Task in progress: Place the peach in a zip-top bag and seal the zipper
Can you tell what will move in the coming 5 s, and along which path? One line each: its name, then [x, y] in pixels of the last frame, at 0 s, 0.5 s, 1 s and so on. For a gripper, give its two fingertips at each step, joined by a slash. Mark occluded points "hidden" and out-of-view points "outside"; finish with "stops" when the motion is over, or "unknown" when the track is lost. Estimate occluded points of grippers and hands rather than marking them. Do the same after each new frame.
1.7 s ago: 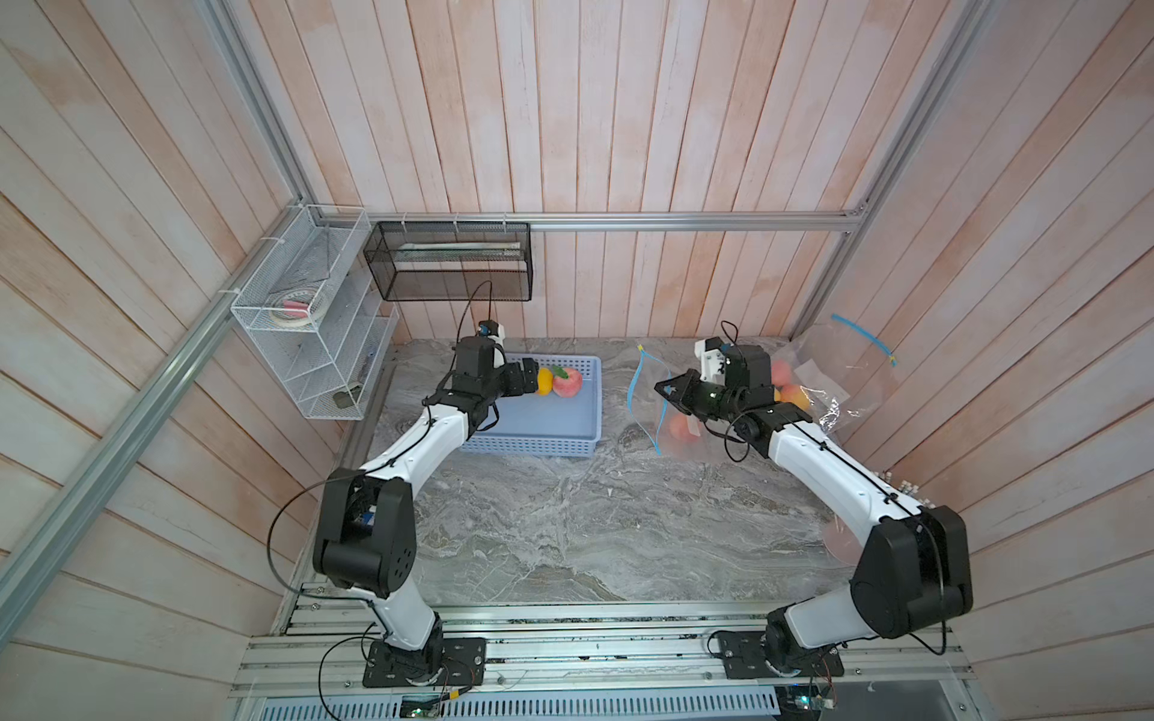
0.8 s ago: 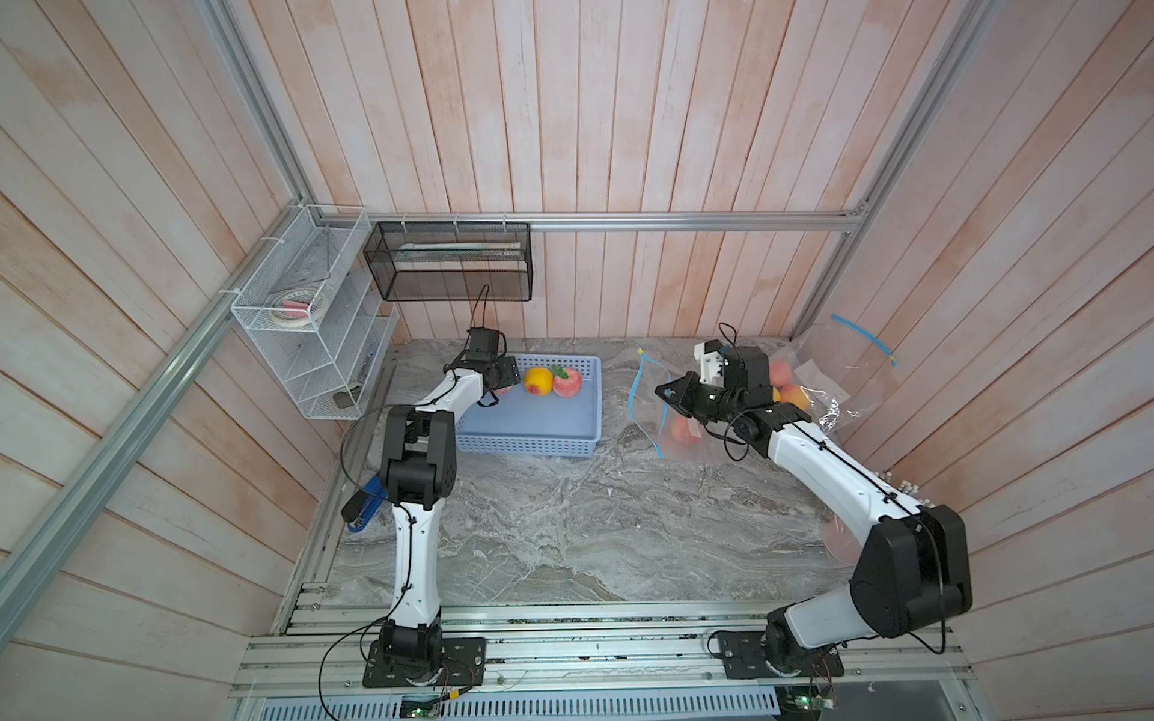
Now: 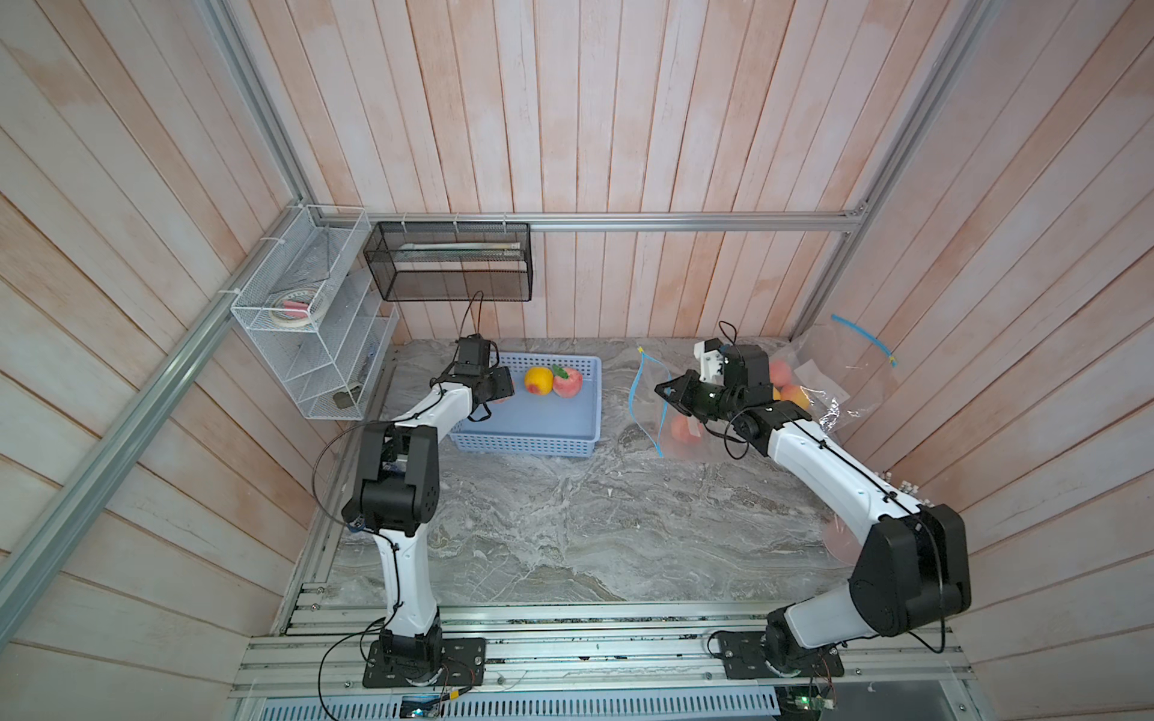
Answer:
pink peach: hidden [577, 377] [609, 374] [627, 391] [626, 409] [633, 413] [669, 431] [698, 427] [701, 436] [691, 436] [684, 441]
pink peach: [683, 427] [679, 429] [678, 429] [671, 429] [671, 433] [665, 429] [680, 438] [703, 436] [707, 442] [699, 440] [692, 441]
clear zip-top bag with blue zipper: [671, 407] [664, 409] [663, 409] [662, 409] [656, 407] [656, 407] [660, 400] [701, 389] [703, 393] [697, 394] [683, 398]
robot's left gripper: [486, 386]/[510, 381] [552, 379]/[577, 379] [595, 371]/[615, 375] [615, 388]/[634, 393] [613, 405]/[634, 413] [616, 390]/[644, 407] [565, 351]/[602, 360] [510, 378]/[546, 371] [519, 372]/[549, 364] [526, 381]/[549, 374] [519, 381]/[542, 376]
robot's right gripper: [657, 388]/[657, 388] [647, 392]/[647, 392] [644, 393]/[645, 393] [641, 392]/[641, 393] [641, 383]/[641, 383] [641, 384]/[641, 384] [659, 373]/[659, 373] [707, 365]/[708, 365] [709, 371]/[709, 372] [702, 376]/[702, 376] [682, 382]/[682, 382]

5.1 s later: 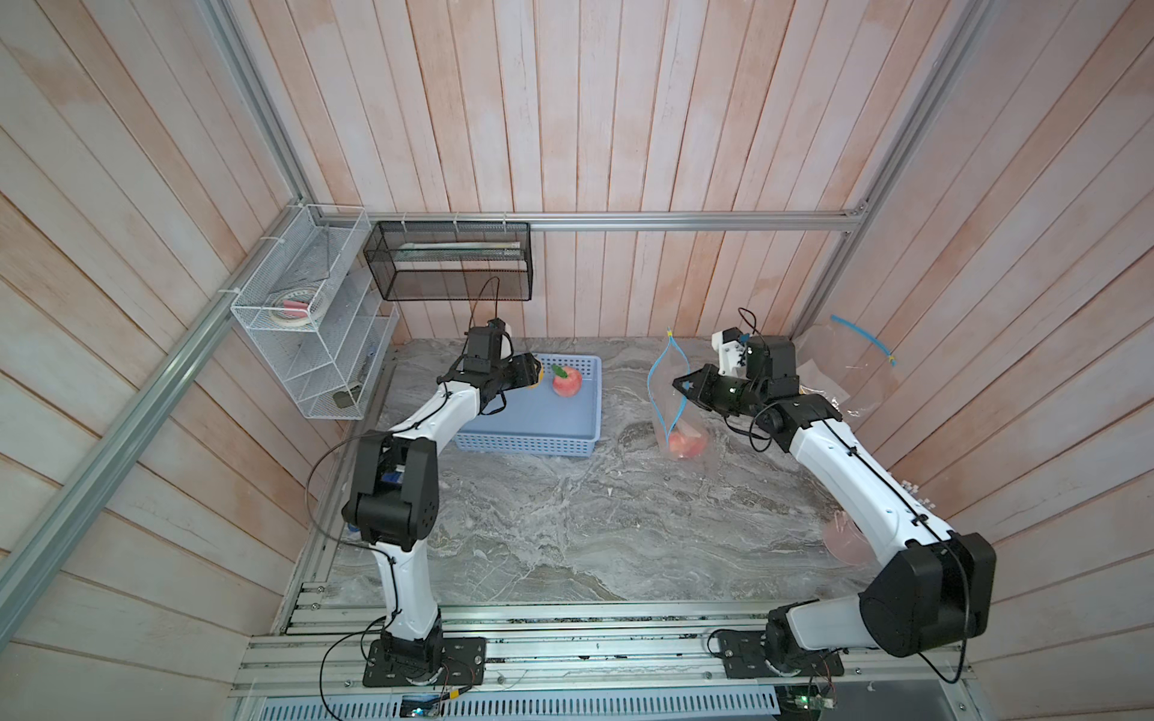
pink peach: [683, 442] [672, 440] [666, 440] [664, 440] [665, 442] [662, 445] [662, 448] [682, 441] [716, 429] [708, 457] [707, 460]
yellow fruit: [534, 375] [545, 356] [611, 369] [625, 382] [622, 391] [630, 405] [650, 426] [680, 426] [714, 411] [699, 437] [696, 440]
pink peach: [691, 442] [679, 440] [674, 438] [671, 438] [670, 438] [669, 440] [670, 443] [689, 437] [719, 425] [709, 451] [709, 452]
clear zip-top bag with blue zipper: [680, 398] [664, 400] [662, 401] [661, 402] [658, 404] [656, 405] [656, 404] [679, 394] [718, 379] [701, 406] [694, 409]
robot's left gripper: [515, 372]/[539, 366] [524, 350]/[550, 349] [605, 360]/[629, 367] [617, 376]/[640, 380] [611, 388]/[636, 397] [617, 388]/[641, 400] [601, 371]/[638, 386] [523, 373]/[561, 369] [538, 380]/[572, 374] [549, 378]/[580, 375] [555, 384]/[578, 384]
robot's right gripper: [674, 382]/[675, 383] [651, 380]/[652, 380] [647, 378]/[647, 378] [644, 380]/[644, 380] [649, 374]/[650, 374] [646, 378]/[647, 379] [653, 377]/[654, 378] [689, 366]/[689, 366] [731, 359]/[731, 359] [709, 381]/[710, 382] [700, 383]/[701, 384]

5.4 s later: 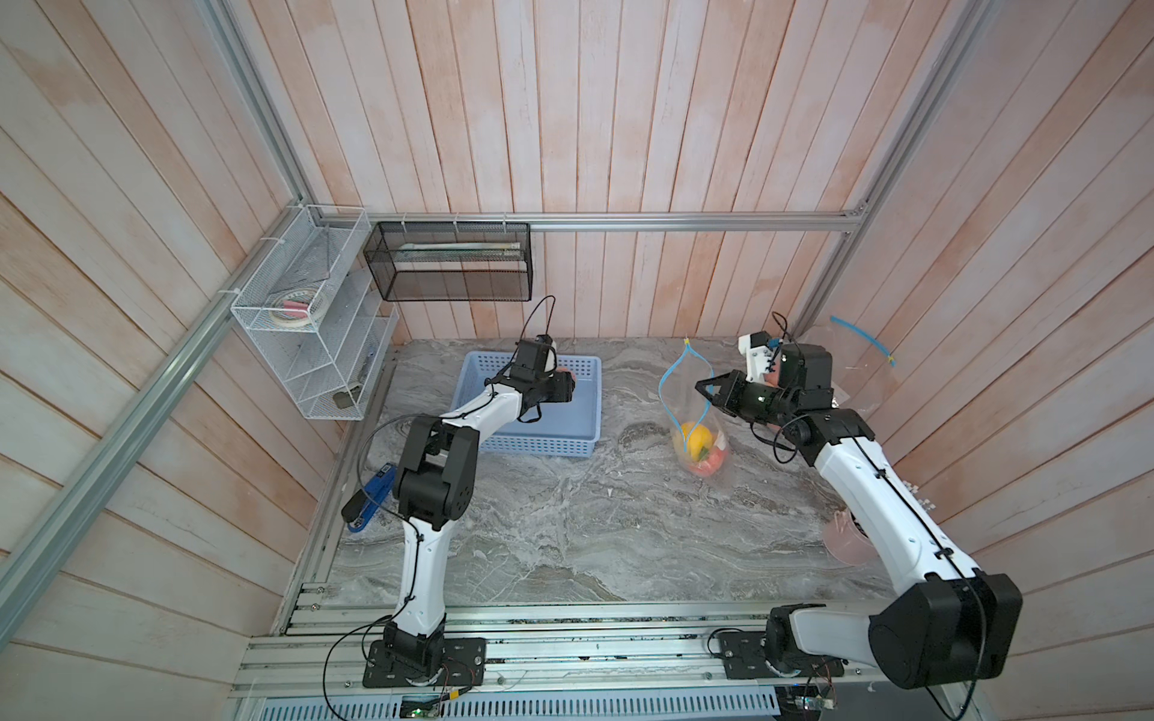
pink peach: [707, 460] [690, 457] [678, 453] [674, 451] [674, 445] [682, 441] [664, 449] [671, 440] [666, 430] [660, 420] [655, 418]
yellow fruit: [694, 440] [676, 438] [666, 433] [664, 433] [662, 431] [666, 430] [651, 435] [660, 429] stops
peach with green leaf: hidden [557, 330] [615, 350] [651, 370] [644, 375] [646, 384] [650, 411] [661, 405] [668, 414] [674, 422] [679, 428]
pink peach: [709, 452] [692, 451] [681, 447] [678, 445] [676, 440] [684, 435] [668, 443] [676, 436] stops
clear zip-top bag with blue zipper: [692, 409] [674, 409] [665, 407] [664, 406] [664, 402] [668, 399] [656, 400] [663, 394] [669, 399] [674, 404] [679, 409]
robot's left gripper: [550, 385]/[573, 384] [540, 338]/[566, 341] [613, 359]/[639, 370] [636, 372]/[662, 381] [631, 377]/[657, 389] [627, 374]/[661, 392] [571, 352]/[610, 363] [541, 367]/[576, 378] [553, 347]/[583, 372] [599, 347]/[611, 384] [635, 366]/[639, 389]
robot's right gripper: [697, 385]/[698, 385] [675, 384]/[675, 384] [665, 378]/[666, 379] [664, 377]/[664, 378] [670, 368]/[671, 369] [672, 365]/[672, 366] [671, 373]/[671, 373] [678, 357]/[679, 357] [685, 356]/[686, 355] [681, 370]/[681, 370] [686, 382]/[687, 382]

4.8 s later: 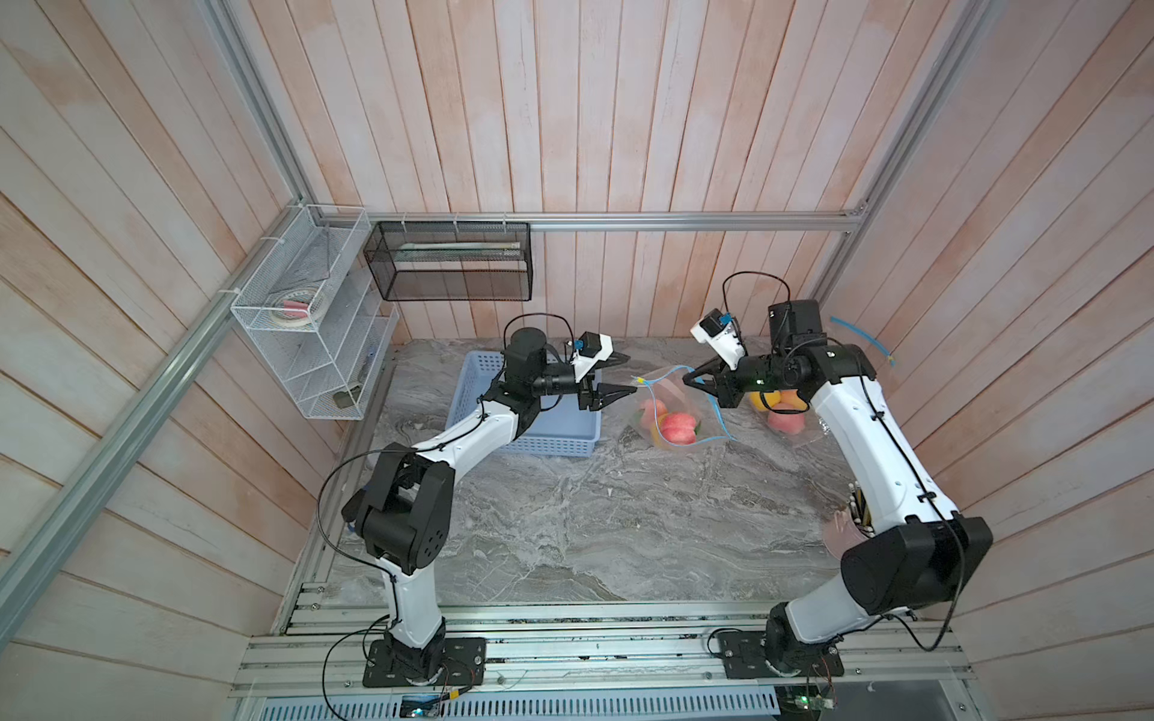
pink peach: [656, 415] [654, 423] [651, 433] [649, 432] [638, 451] [626, 472] [625, 480] [618, 473] [614, 468] stops
yellow fruit: [665, 433] [665, 437] [665, 442] [680, 432] [677, 436] [655, 444] [630, 457] [613, 454] [608, 447] stops
peach with green leaf: [678, 427] [682, 430] [686, 434] [708, 423] [706, 418] [678, 418] [661, 443] [647, 449] stops
pink peach: [678, 433] [679, 438] [680, 444] [683, 441] [673, 449] [659, 464] [658, 471] [651, 469] stops
clear zip-top bag with blue zipper: [678, 407] [680, 411] [681, 416] [692, 409] [673, 413] [651, 424] [644, 432] stops
robot's left gripper: [630, 360]/[636, 388] [644, 370]/[646, 386] [652, 381]/[652, 381] [673, 367]/[673, 367] [677, 357]/[677, 358] [621, 378]/[621, 379] [614, 391]/[614, 392] [614, 392]/[615, 392] [607, 392]/[610, 401] [601, 380]/[605, 391] [607, 388]/[607, 388]
robot's right gripper: [684, 380]/[684, 380] [684, 386]/[684, 386] [689, 392]/[696, 384] [681, 364]/[712, 341] [686, 365]/[720, 338] [668, 384]/[693, 353] [648, 392]/[665, 357] [629, 394]/[635, 375] [631, 392]/[632, 390] stops

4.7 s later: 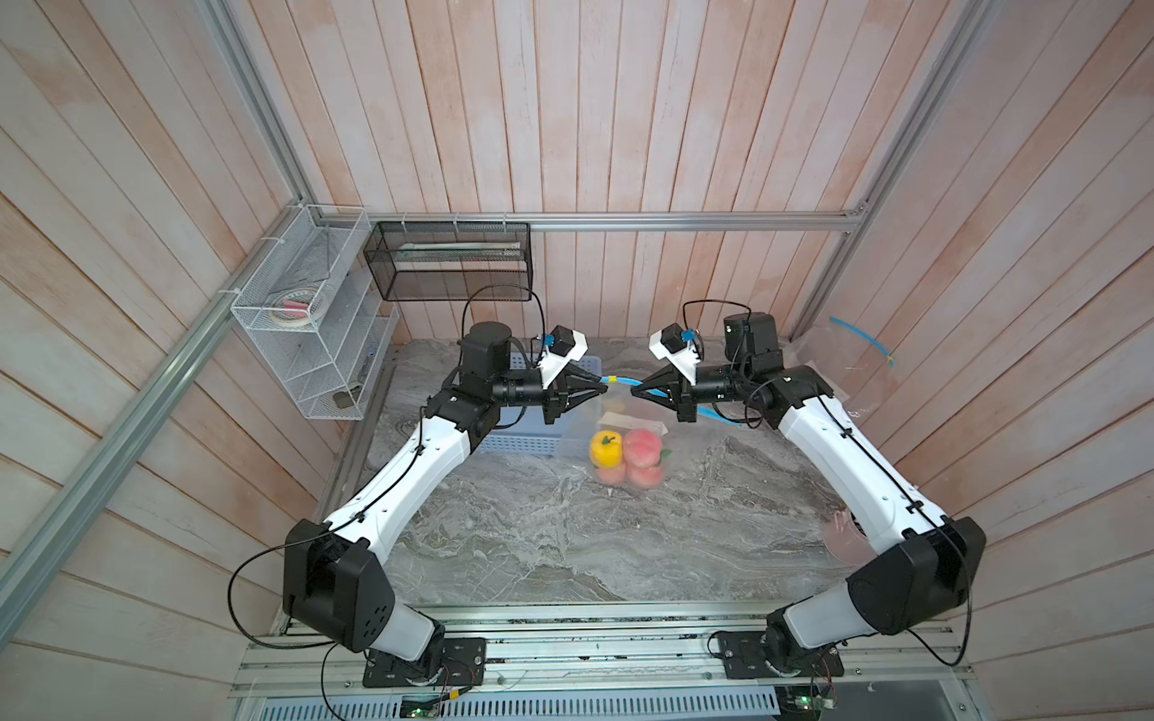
pink peach: [609, 470] [608, 472] [607, 472] [606, 470] [606, 474] [606, 474] [603, 475] [593, 474] [577, 467] [579, 467] [657, 470]
yellow fruit: [606, 449] [603, 450] [602, 451] [602, 451] [602, 454] [602, 454] [596, 454] [584, 451] [566, 443] [568, 443] [631, 446]
peach with green leaf: [642, 449] [639, 449] [638, 451] [638, 451] [638, 452] [638, 454] [632, 451] [619, 445] [599, 436] [599, 436] [662, 436]
pink peach: [646, 472] [643, 472] [640, 474] [640, 474] [640, 476] [638, 479] [634, 477] [625, 474] [608, 466] [611, 463] [689, 460]
clear zip-top bag with blue zipper: [642, 429] [641, 430] [640, 432] [640, 433] [640, 433] [640, 434] [633, 432] [617, 425] [599, 418] [600, 416] [671, 406]
robot's left gripper: [605, 383]/[606, 389] [608, 388]/[608, 389] [608, 390]/[608, 390] [608, 389]/[608, 390] [608, 390]/[608, 391] [606, 391]/[606, 392] [596, 382]/[597, 382] [568, 360]/[568, 361] [539, 356]/[539, 356] [538, 357]/[543, 359] [500, 350]/[538, 360]
robot's right gripper: [632, 392]/[632, 391] [629, 396]/[632, 382] [618, 385]/[620, 369] [609, 385]/[610, 375] [610, 385]/[611, 381] [614, 390]/[614, 386] [629, 388]/[629, 385] [648, 388]/[649, 385] [665, 395]/[666, 392] [673, 396]/[675, 393] [743, 367]/[746, 365]

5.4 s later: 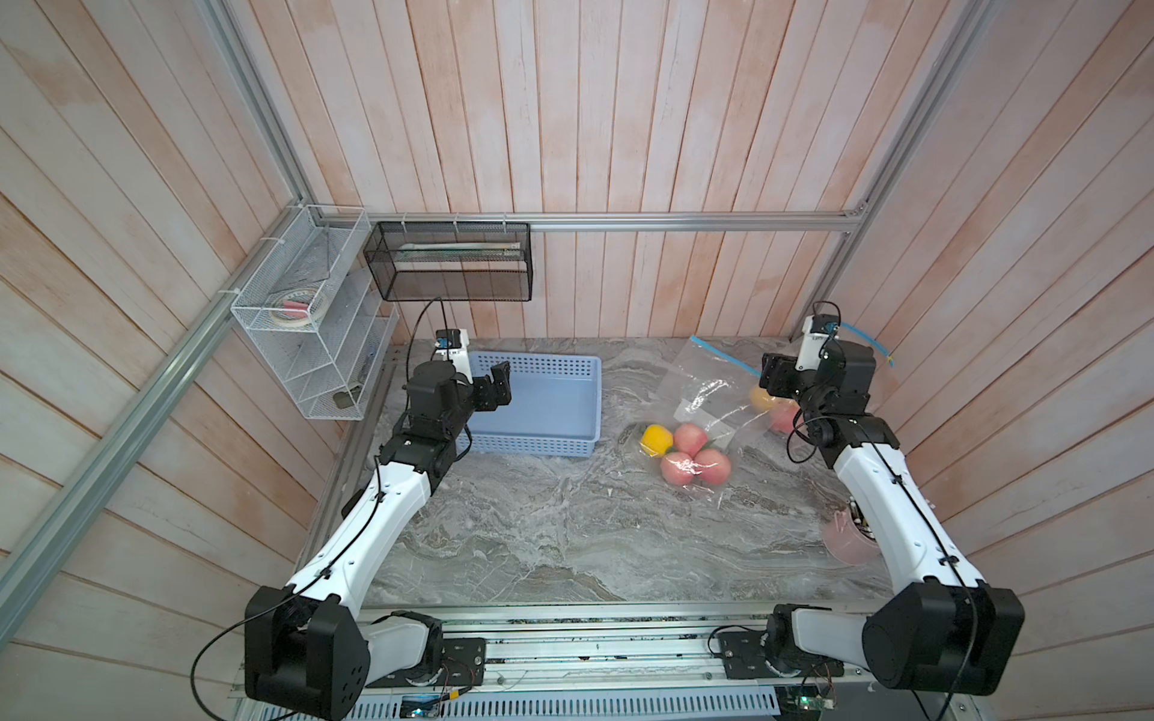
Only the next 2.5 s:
robot's left gripper: [464, 368]/[507, 366] [408, 450]/[453, 432] [404, 461]/[450, 447] [415, 449]/[461, 442] [415, 439]/[460, 432] unknown
robot's right gripper: [765, 356]/[801, 361] [766, 415]/[810, 433] [759, 434]/[804, 448] stops

